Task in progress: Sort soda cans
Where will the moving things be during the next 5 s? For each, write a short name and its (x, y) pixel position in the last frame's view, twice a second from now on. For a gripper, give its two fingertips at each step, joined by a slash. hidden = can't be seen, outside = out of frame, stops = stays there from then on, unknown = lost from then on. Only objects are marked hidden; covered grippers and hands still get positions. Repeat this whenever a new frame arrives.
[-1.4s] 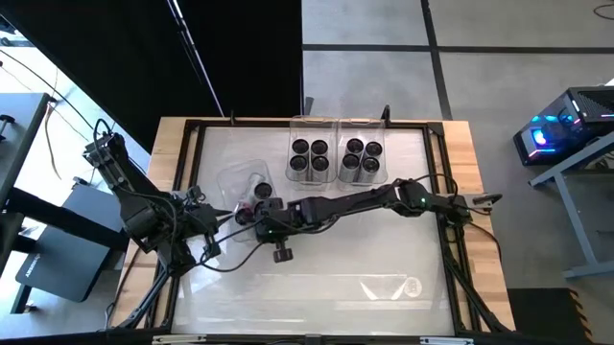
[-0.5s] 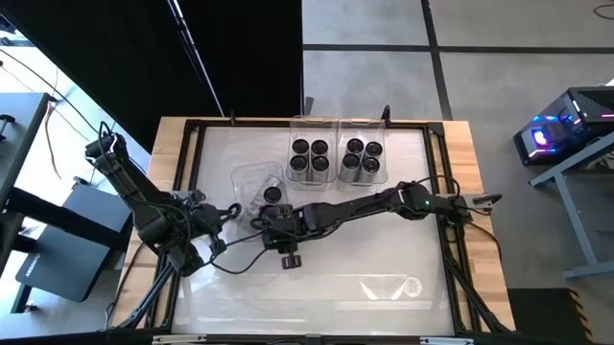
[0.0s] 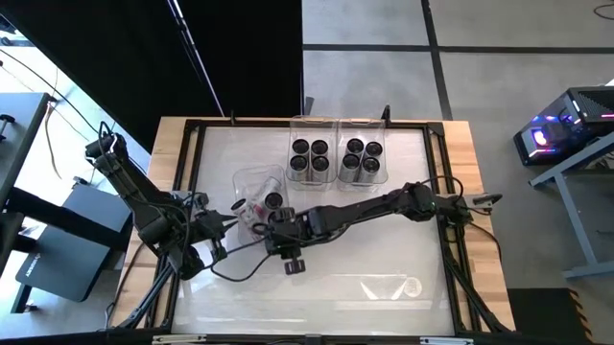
clear plastic bin: (261, 205) (261, 206) (262, 206) (262, 207) (264, 209) (266, 211) (268, 212) (268, 212) (268, 212) (269, 213) (277, 219)
silver soda can: (249, 219) (250, 220) (251, 221) (251, 222) (254, 225) (257, 227) (258, 229) (258, 229) (258, 229) (260, 230) (270, 240)
silver soda can: (265, 195) (265, 195) (265, 196) (266, 196) (266, 198) (266, 200) (266, 201) (266, 201) (266, 201) (267, 202) (272, 209)
silver soda can: (273, 207) (274, 208) (274, 208) (274, 209) (276, 210) (277, 212) (278, 213) (278, 213) (278, 213) (280, 214) (288, 218)
silver soda can: (276, 224) (277, 225) (278, 226) (278, 226) (281, 228) (283, 229) (285, 230) (285, 230) (285, 230) (287, 231) (299, 234)
robot's left gripper: (237, 218)/(239, 221) (239, 216)/(240, 219) (235, 207)/(236, 210) (221, 190)/(223, 192) (228, 201)/(228, 201) (239, 204)/(239, 204) (255, 216)/(255, 216) (237, 203)/(237, 203) (240, 199)/(240, 199) (243, 214)/(243, 214) (253, 228)/(253, 228)
robot's right gripper: (279, 252)/(278, 243) (279, 253)/(278, 244) (280, 241)/(279, 232) (289, 229)/(288, 220) (319, 238)/(321, 228) (320, 238)/(323, 229) (320, 238)/(323, 229) (315, 235)/(317, 226) (322, 241)/(324, 232) stops

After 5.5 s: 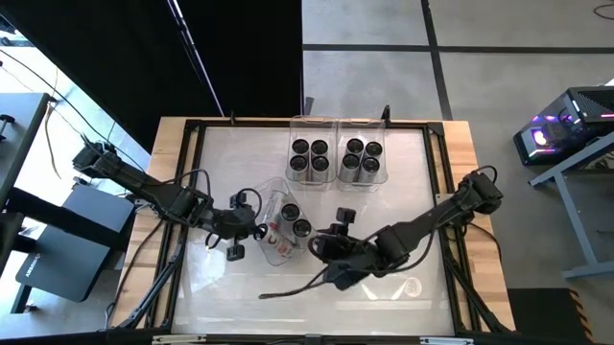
silver soda can: (273, 240) (276, 239) (278, 244) (285, 245) (286, 245) (286, 245) (286, 245) (286, 245) (286, 245) (286, 245) (291, 237)
silver soda can: (289, 218) (289, 218) (289, 218) (289, 218) (289, 218) (289, 218) (289, 218) (289, 217) (290, 217) (291, 215) (292, 206)
robot's left gripper: (261, 231)/(261, 231) (270, 232)/(270, 232) (283, 240)/(283, 240) (291, 231)/(291, 231) (256, 203)/(257, 205) (261, 201)/(271, 214) (270, 199)/(281, 211) (264, 197)/(275, 209) (261, 197)/(273, 208) (263, 193)/(274, 206) (263, 178)/(272, 192)
robot's right gripper: (316, 239)/(318, 230) (313, 241)/(315, 232) (317, 246)/(318, 236) (321, 242)/(323, 232) (334, 241)/(337, 232) (337, 241)/(340, 232) (344, 242)/(347, 234) stops

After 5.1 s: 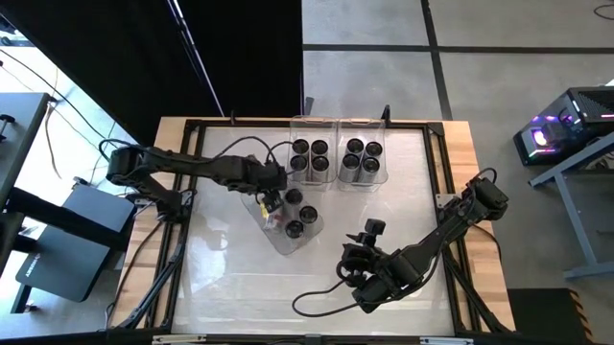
clear plastic bin: (281, 212) (272, 202) (273, 202) (272, 202) (270, 202) (268, 201) (261, 203) stops
silver soda can: (293, 235) (284, 223) (284, 223) (283, 223) (280, 223) (278, 224) (270, 226) stops
silver soda can: (276, 211) (268, 203) (268, 202) (267, 202) (265, 201) (262, 200) (255, 199) (255, 199) (255, 199) (254, 198) (250, 197)
silver soda can: (293, 204) (285, 196) (288, 194) (288, 191) (285, 190) (283, 190) (273, 192) (271, 193) stops
silver soda can: (307, 221) (299, 211) (299, 211) (297, 211) (295, 211) (293, 213) (286, 216) stops
robot's left gripper: (263, 176)/(271, 191) (257, 174)/(266, 189) (260, 189)/(273, 197) (258, 190)/(272, 196) (256, 192)/(268, 199) (256, 192)/(266, 199) (249, 191)/(259, 198) (246, 192)/(259, 200) (246, 192)/(259, 199) (247, 188)/(258, 195) (249, 187)/(259, 193)

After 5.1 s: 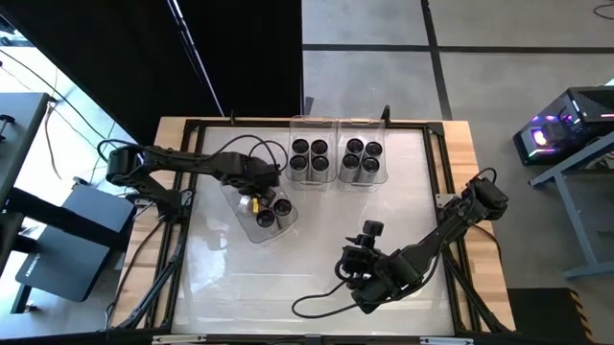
silver soda can: (267, 191) (266, 191) (266, 191) (265, 191) (265, 191) (265, 191) (265, 191) (265, 192) (263, 196) (262, 202) (262, 205)
robot's left gripper: (247, 185)/(257, 192) (244, 177)/(251, 182) (241, 189)/(253, 197) (236, 175)/(248, 184) (223, 162)/(235, 174) (215, 177)/(225, 187) (208, 168)/(219, 177) (208, 165)/(220, 175) (209, 165)/(221, 175) (209, 166)/(221, 176) (220, 172)/(230, 183)
robot's right gripper: (344, 247)/(346, 238) (344, 247)/(346, 239) (344, 248)/(346, 239) (343, 248)/(345, 239) (275, 222)/(275, 212) (260, 174)/(259, 159) (263, 171)/(262, 158) (264, 179)/(262, 167) (269, 188)/(266, 175) (269, 200)/(264, 188) (270, 225)/(263, 213)

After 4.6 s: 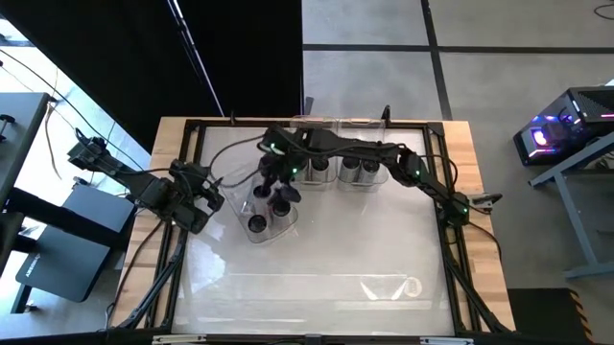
robot's left gripper: (210, 167)/(222, 177) (220, 172)/(230, 183) (228, 191)/(234, 202) (239, 197)/(243, 206) (239, 194)/(244, 202) (239, 196)/(244, 204) (239, 195)/(244, 203) (241, 194)/(246, 202) (245, 198)/(250, 206) stops
robot's right gripper: (269, 206)/(264, 194) (267, 223)/(260, 209) (263, 207)/(257, 191) (259, 197)/(255, 181) (253, 189)/(249, 171) (261, 203)/(255, 182) (262, 205)/(258, 184) (255, 214)/(249, 193) (259, 214)/(253, 193) (267, 215)/(258, 195) (266, 216)/(258, 196)

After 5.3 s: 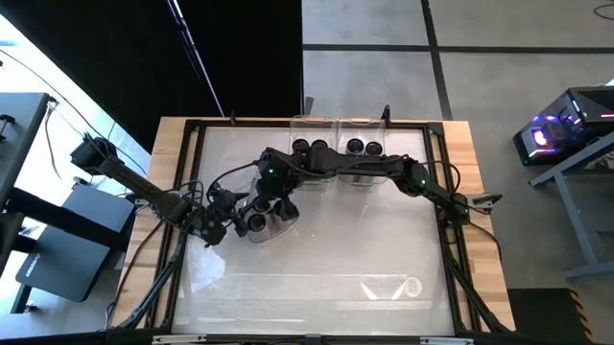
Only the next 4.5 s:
silver soda can: (259, 227) (262, 227) (260, 227) (259, 227) (259, 227) (259, 227) (259, 227) (272, 223) (277, 221) (277, 221)
silver soda can: (252, 198) (252, 198) (253, 198) (253, 196) (253, 196) (253, 196) (253, 196) (260, 192) stops
silver soda can: (262, 210) (263, 210) (262, 208) (259, 209) (257, 211) (257, 211) (257, 211) (268, 206) (276, 201) (281, 196)
silver soda can: (283, 214) (283, 214) (283, 214) (283, 214) (283, 214) (283, 214) (283, 214) (292, 209) stops
robot's left gripper: (249, 194)/(255, 202) (252, 186)/(258, 194) (246, 175)/(253, 183) (239, 197)/(243, 206) (240, 196)/(244, 206) (226, 212)/(226, 221) (238, 214)/(238, 214) (257, 206)/(257, 206) (279, 189)/(279, 189) (289, 176)/(289, 176)
robot's right gripper: (269, 214)/(261, 193) (267, 213)/(260, 191) (268, 203)/(264, 180) (267, 202)/(263, 179) (263, 201)/(259, 178) (267, 200)/(264, 177) (269, 200)/(266, 178) (280, 204)/(278, 182) (286, 202)/(284, 180) (294, 199)/(292, 176)

